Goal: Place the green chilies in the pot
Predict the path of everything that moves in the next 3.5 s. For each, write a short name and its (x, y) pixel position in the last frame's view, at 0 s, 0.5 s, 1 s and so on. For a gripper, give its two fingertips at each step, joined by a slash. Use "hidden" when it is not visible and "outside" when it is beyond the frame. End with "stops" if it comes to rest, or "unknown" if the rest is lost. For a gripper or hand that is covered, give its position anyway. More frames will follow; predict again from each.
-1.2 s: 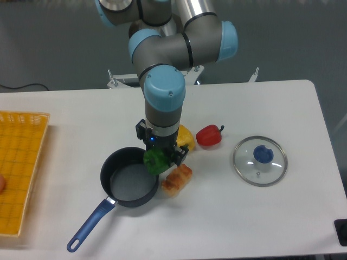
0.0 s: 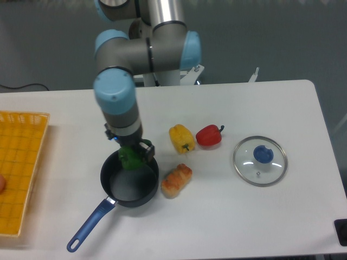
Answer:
green bell pepper: (133, 155) (129, 159) (125, 162) (127, 170) (128, 172) (129, 174) stops
gripper: (142, 157)/(129, 148) (127, 156)/(115, 147) (131, 163)/(119, 155) (133, 172)/(120, 164) (134, 175)/(122, 167) (135, 176)/(122, 169) (133, 178)/(119, 169) (136, 179)/(114, 165)

